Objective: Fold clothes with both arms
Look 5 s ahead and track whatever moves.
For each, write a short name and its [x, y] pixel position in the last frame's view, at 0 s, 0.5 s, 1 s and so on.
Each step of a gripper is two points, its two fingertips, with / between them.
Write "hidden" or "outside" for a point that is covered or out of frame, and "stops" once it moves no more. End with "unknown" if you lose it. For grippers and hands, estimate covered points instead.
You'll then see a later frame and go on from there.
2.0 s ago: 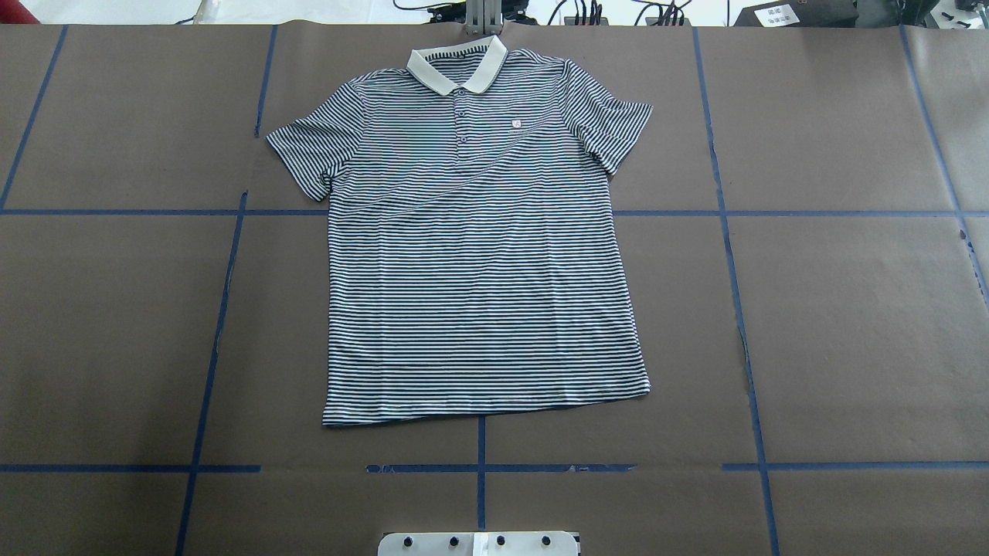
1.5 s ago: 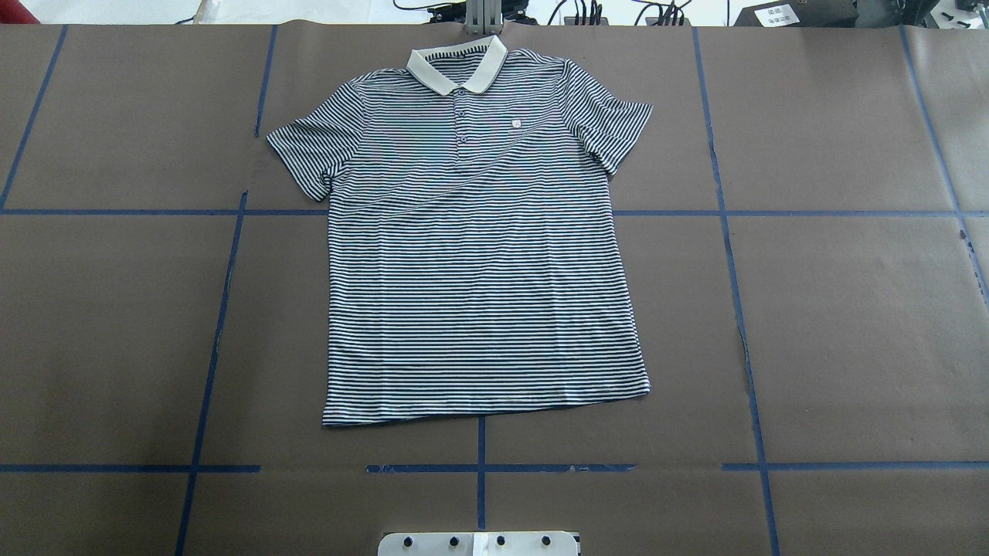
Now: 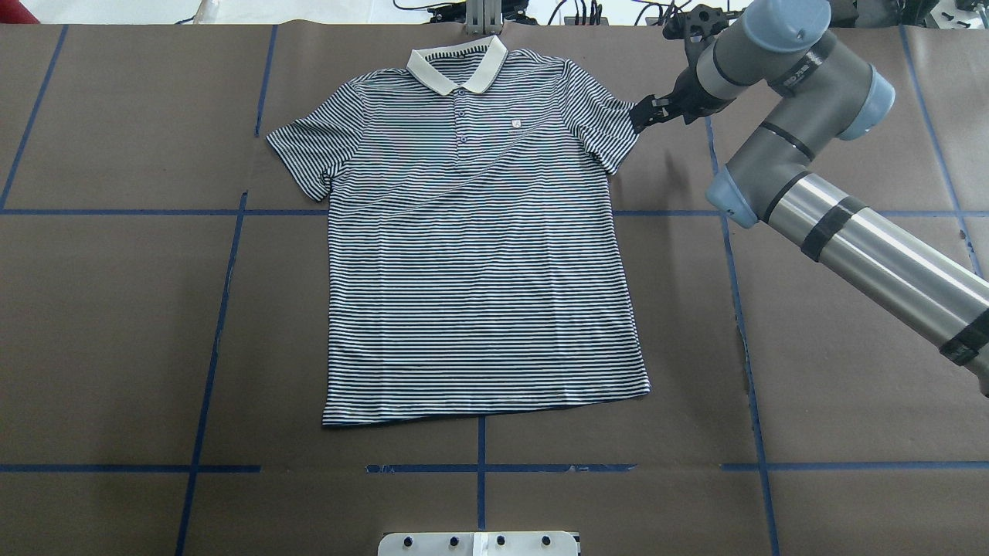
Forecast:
robot's left gripper: outside outside outside outside outside outside outside outside outside outside/[32, 104] [140, 96]/[195, 100]
robot's right gripper: [636, 129]/[681, 121] [624, 120]/[666, 112] [626, 113]/[666, 105] [632, 114]/[665, 108] [642, 112]/[650, 111] [631, 105]/[631, 104] [587, 95]/[588, 95] [528, 91]/[528, 91] [516, 90]/[523, 89] [495, 101]/[535, 94] [534, 90]/[591, 84]

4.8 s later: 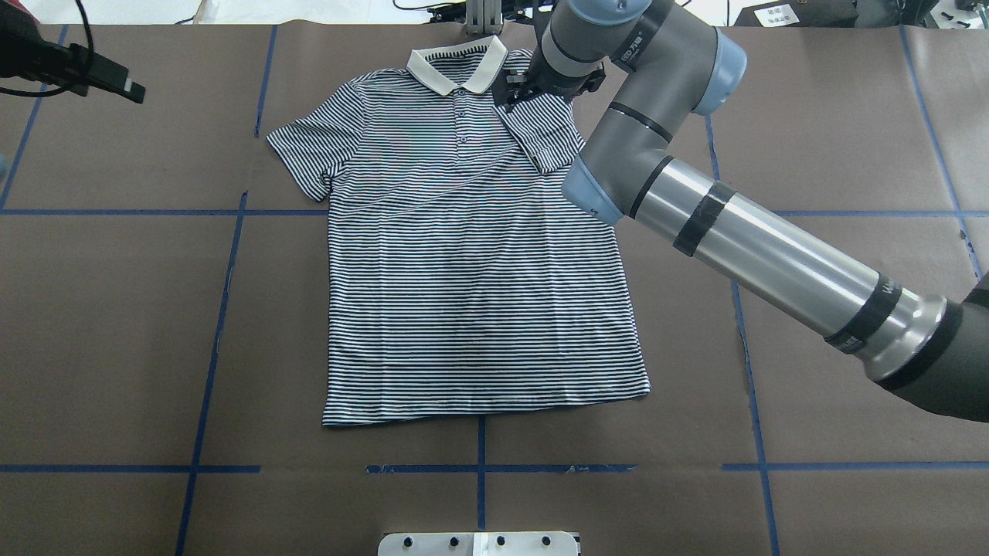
robot's left gripper: [89, 90]/[142, 98] [204, 100]/[260, 98] [228, 102]/[281, 94] [249, 128]/[298, 122] [253, 132]/[298, 128] [255, 133]/[295, 130] [260, 134]/[291, 131] [278, 131]/[278, 131] [303, 118]/[304, 118] [397, 122]/[397, 122] [407, 117]/[407, 117]
robot's right gripper: [511, 104]/[565, 97] [602, 69]/[659, 69] [657, 79]/[714, 77] [671, 91]/[728, 84] [673, 95]/[730, 85] [668, 101]/[725, 91] [668, 103]/[725, 92] stops

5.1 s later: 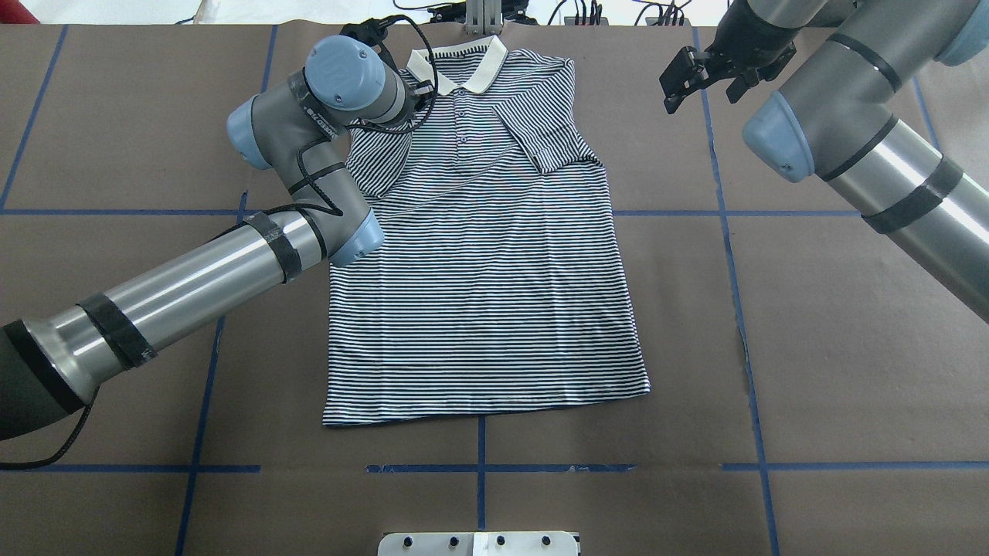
robot's left gripper: [409, 116]/[410, 116] [412, 115]/[413, 114] [409, 126]/[446, 109] [356, 159]/[410, 144] [299, 179]/[362, 167] [301, 178]/[365, 167] [303, 177]/[367, 165] [302, 177]/[366, 165] [301, 178]/[365, 166] [300, 207]/[364, 191] [304, 353]/[363, 327]
robot's right gripper: [668, 110]/[725, 100] [670, 111]/[727, 101] [681, 127]/[735, 117] [667, 204]/[726, 204] [619, 331]/[678, 336] [610, 370]/[669, 374] [615, 376]/[669, 380] [619, 377]/[662, 380] [638, 380]/[640, 380] [636, 374]/[637, 374] [647, 361]/[648, 361]

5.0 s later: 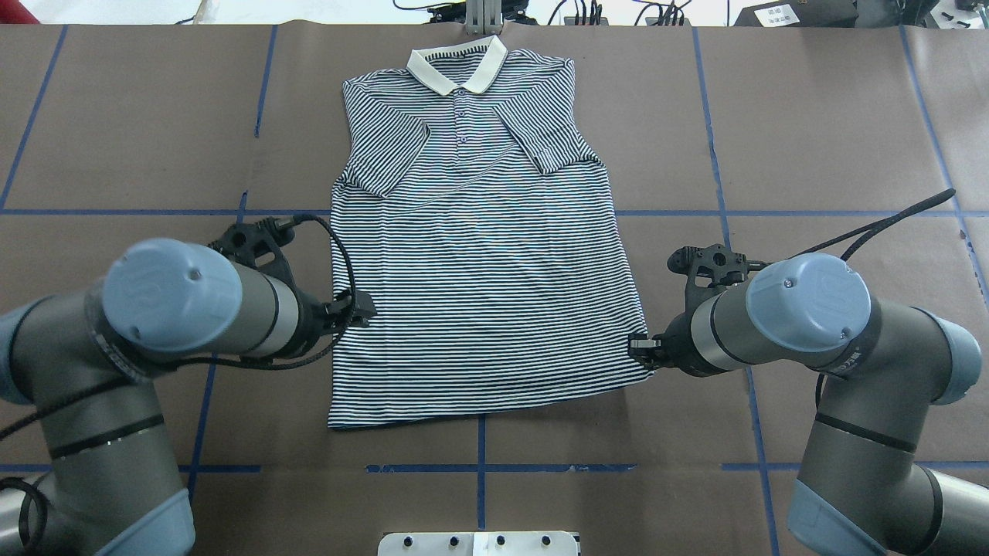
striped polo shirt: [479, 241] [479, 241] [479, 241] [479, 241] [479, 241] [479, 241] [479, 242] [481, 244] [492, 266] [499, 322] [495, 299]
robot's left gripper: [303, 344]/[362, 319] [312, 423]/[367, 394] [306, 430]/[360, 402] [303, 432]/[356, 405] [304, 431]/[353, 406] [313, 432]/[354, 411] [329, 427]/[348, 417] [348, 420]/[350, 419] [342, 423]/[344, 422] [334, 486]/[336, 485] [329, 474]/[330, 473]
robot's right gripper: [647, 362]/[648, 362] [647, 357]/[649, 357] [646, 356]/[647, 356] [646, 356]/[647, 356] [646, 355]/[647, 355] [647, 354]/[648, 354] [649, 352]/[650, 352] [652, 351]/[653, 351] [679, 387]/[680, 387] [681, 469]/[682, 469] [674, 421]/[675, 422]

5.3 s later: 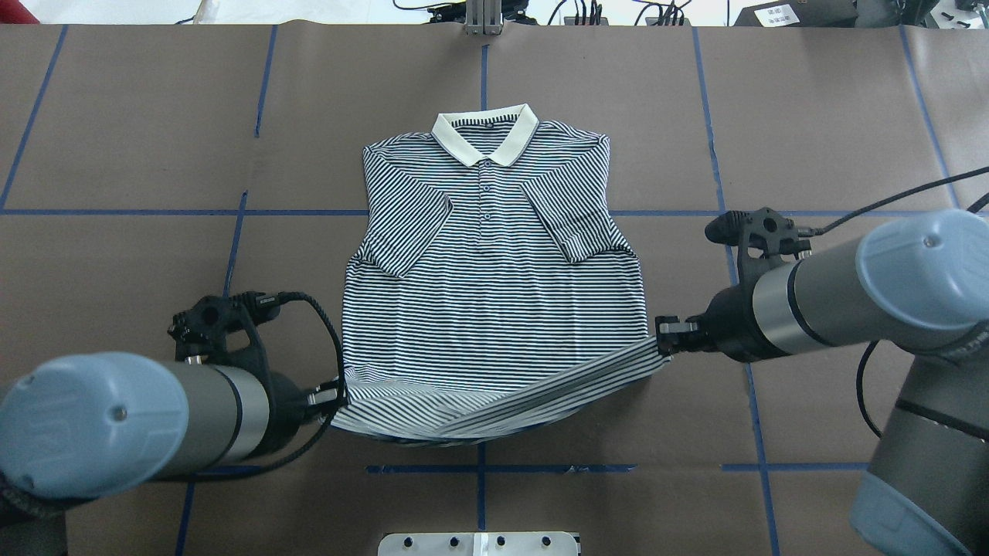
striped polo shirt: [493, 284] [489, 240] [485, 223] [483, 208] stops
robot's left gripper: [322, 407]/[324, 407] [326, 254]/[327, 254] [323, 172]/[325, 172] [325, 140]/[326, 140] [328, 139]/[329, 138] [341, 130]/[342, 130] [338, 131]/[354, 123] [319, 134]/[368, 109] stops
robot's right gripper: [661, 347]/[662, 347] [633, 212]/[634, 212] [602, 136]/[603, 136] [608, 105]/[609, 105] [610, 92]/[611, 92] [596, 93]/[597, 93] [589, 100]/[605, 103] [599, 133]/[649, 141] [623, 236]/[674, 238] [613, 261]/[662, 261] [622, 265]/[641, 265]

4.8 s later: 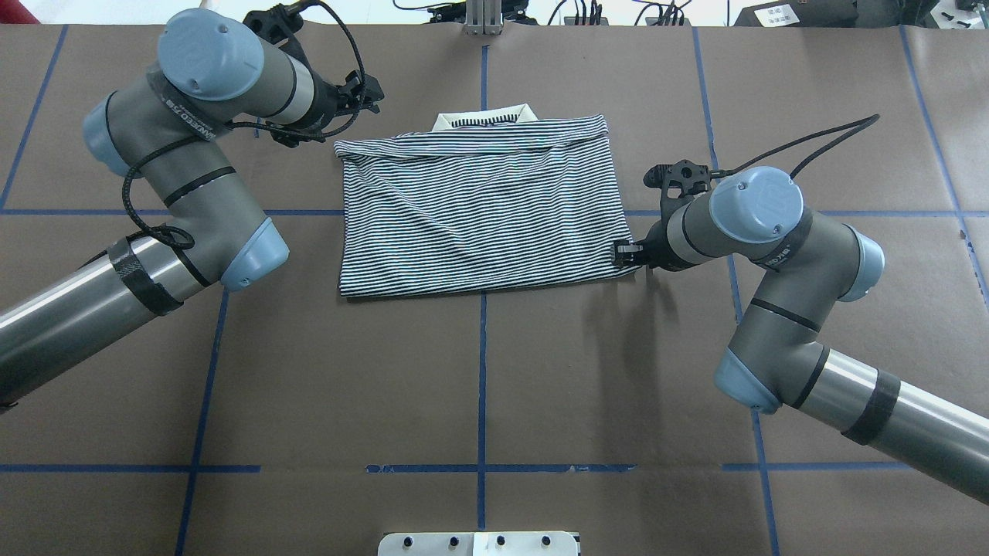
striped polo shirt: [485, 207] [485, 207] [507, 228] [556, 288] [591, 348] [597, 369] [600, 380] [600, 380] [600, 380] [593, 376] [585, 370]
robot's left gripper: [323, 135]/[373, 109] [323, 134]/[373, 108] [326, 134]/[376, 108] [333, 139]/[383, 113] [345, 157]/[395, 131] [367, 194]/[418, 168] [402, 308]/[451, 273] [409, 365]/[453, 331] [402, 376]/[443, 344] [420, 366]/[432, 356] [426, 356]/[427, 354]
robot's right gripper: [615, 263]/[652, 262] [626, 269]/[629, 269] [641, 282]/[644, 282] [689, 402]/[691, 401] [712, 516]/[715, 516] [669, 498]/[706, 499] [622, 377]/[687, 389] [622, 342]/[687, 357] [623, 338]/[688, 354] [623, 331]/[688, 348] [619, 324]/[684, 342]

